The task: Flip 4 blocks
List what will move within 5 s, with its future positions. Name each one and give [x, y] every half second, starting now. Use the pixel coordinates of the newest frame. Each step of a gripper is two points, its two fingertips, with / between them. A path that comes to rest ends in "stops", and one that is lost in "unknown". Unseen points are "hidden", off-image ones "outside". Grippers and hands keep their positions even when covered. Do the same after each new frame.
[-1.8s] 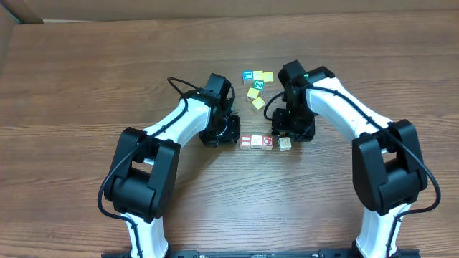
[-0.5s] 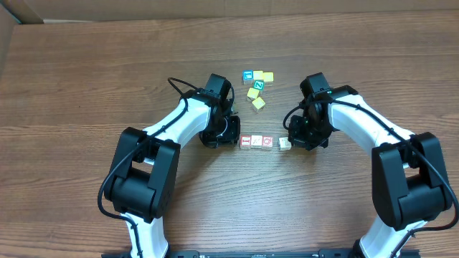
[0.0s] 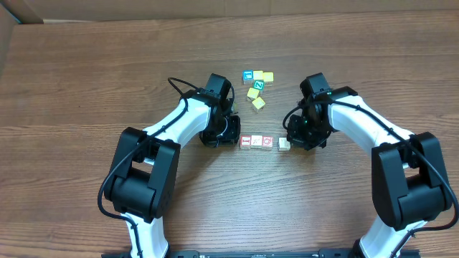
red letter I block: [245, 142] [245, 142] [245, 142] [242, 142] [241, 142] [237, 146] [235, 151] [235, 146] [235, 142] stops
white picture block: [256, 142] [256, 142] [256, 142] [253, 142] [251, 142] [248, 147] [245, 152] [242, 151] stops
red letter Q block: [268, 143] [268, 143] [267, 143] [264, 143] [262, 144] [259, 149] [255, 155] [250, 157] [245, 159] stops
cream block with green edge: [284, 144] [281, 144] [278, 143] [275, 144] [273, 146] [269, 151] [266, 157] [257, 163] [249, 170] stops
robot's left gripper: [235, 141]/[235, 141] [235, 141]/[235, 141] [235, 141]/[235, 141] [235, 141]/[235, 141] [234, 141]/[234, 141] [230, 146]/[230, 146] [227, 151]/[227, 151] [229, 142]/[229, 142] [230, 135]/[230, 135] [231, 131]/[231, 131] [232, 130]/[232, 130]
robot's right gripper: [292, 145]/[292, 145] [289, 144]/[290, 144] [287, 142]/[288, 142] [281, 143]/[283, 143] [280, 145]/[283, 146] [276, 152]/[276, 152] [274, 158]/[275, 158] [271, 163]/[271, 163] [257, 176]/[257, 176] [258, 177]/[258, 177] [260, 156]/[260, 156]

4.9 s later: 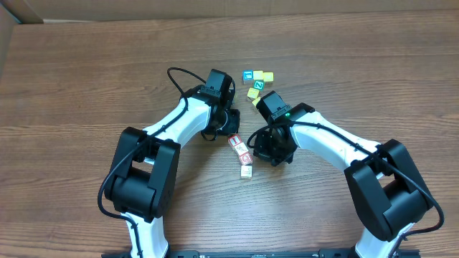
robot's right gripper: [262, 159]/[262, 159] [257, 156]/[257, 156] [267, 166]/[267, 166] [252, 187]/[252, 187] [254, 189]/[254, 189] [249, 187]/[249, 187] [252, 184]/[252, 184] [258, 177]/[258, 177] [260, 169]/[260, 169] [247, 182]/[247, 182] [232, 178]/[232, 178]

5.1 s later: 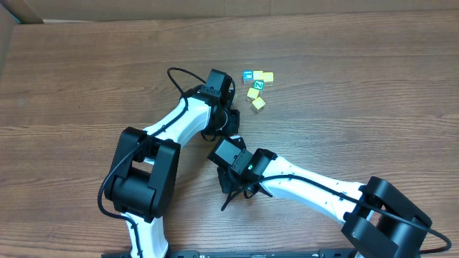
robot's left gripper: [231, 130]/[231, 130] [231, 130]/[231, 130] [231, 130]/[231, 130] [231, 130]/[231, 130] [232, 131]/[232, 131] [240, 134]/[240, 134] [236, 133]/[236, 133] [220, 128]/[220, 128] [226, 144]/[226, 144] stops
robot's right gripper: [234, 179]/[234, 179] [253, 178]/[253, 178] [255, 180]/[255, 180] [251, 177]/[251, 177] [250, 178]/[250, 178] [245, 186]/[245, 186] [256, 185]/[256, 185] [262, 148]/[262, 148] [261, 150]/[261, 150] [258, 154]/[258, 154] [255, 156]/[255, 156]

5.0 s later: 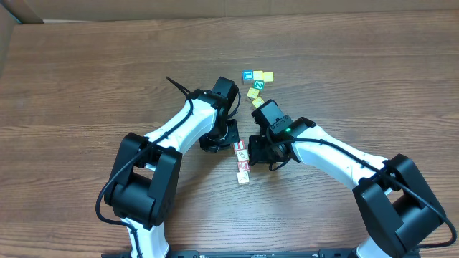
robot's left gripper: [226, 148]/[226, 148] [228, 148]/[228, 148] [228, 148]/[228, 148] [228, 148]/[228, 148] [228, 148]/[228, 148] [228, 148]/[228, 148] [228, 149]/[228, 149] [220, 147]/[220, 147] [211, 144]/[211, 144] [193, 143]/[194, 143] [194, 143]/[194, 143]
robot's right gripper: [255, 156]/[255, 156] [253, 155]/[253, 155] [252, 155]/[252, 155] [252, 154]/[252, 154] [251, 154]/[251, 154] [250, 155]/[250, 155] [251, 156]/[251, 156] [259, 161]/[259, 161] [254, 165]/[254, 165] [227, 187]/[227, 187] [225, 183]/[225, 183]

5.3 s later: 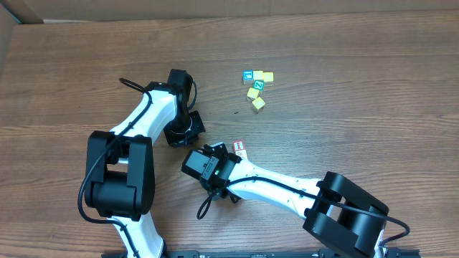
robot's left gripper: [194, 143]/[194, 143] [194, 144]/[194, 143] [194, 144]/[194, 143] [194, 144]/[194, 143] [194, 144]/[194, 144] [205, 130]/[205, 130] [225, 115]/[225, 115] [159, 93]/[193, 82] [152, 93]/[186, 81] [186, 102]/[186, 102] [217, 116]/[218, 116]
robot's right gripper: [228, 183]/[228, 183] [237, 177]/[237, 177] [238, 177]/[238, 177] [239, 175]/[239, 175] [238, 173]/[238, 173] [264, 131]/[264, 131] [321, 119]/[321, 119] [340, 95]/[374, 112] [340, 95]/[374, 112] [340, 95]/[374, 111] [332, 84]/[363, 101]

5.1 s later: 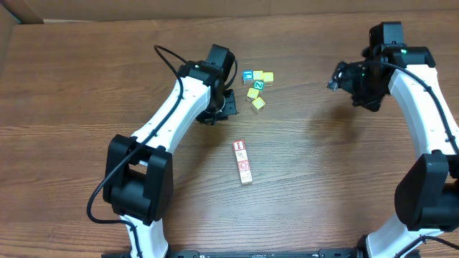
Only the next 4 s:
robot's left gripper: [221, 116]/[221, 116] [226, 120]/[226, 120] [231, 120]/[231, 120] [237, 122]/[237, 122] [234, 130]/[234, 130] [236, 132]/[236, 132] [236, 133]/[236, 133] stops
robot's right gripper: [329, 89]/[354, 102] [302, 146]/[303, 146] [278, 197]/[278, 197] [264, 200]/[264, 200] [253, 195]/[253, 195] [252, 196]/[252, 196] [249, 195]/[249, 195] stops

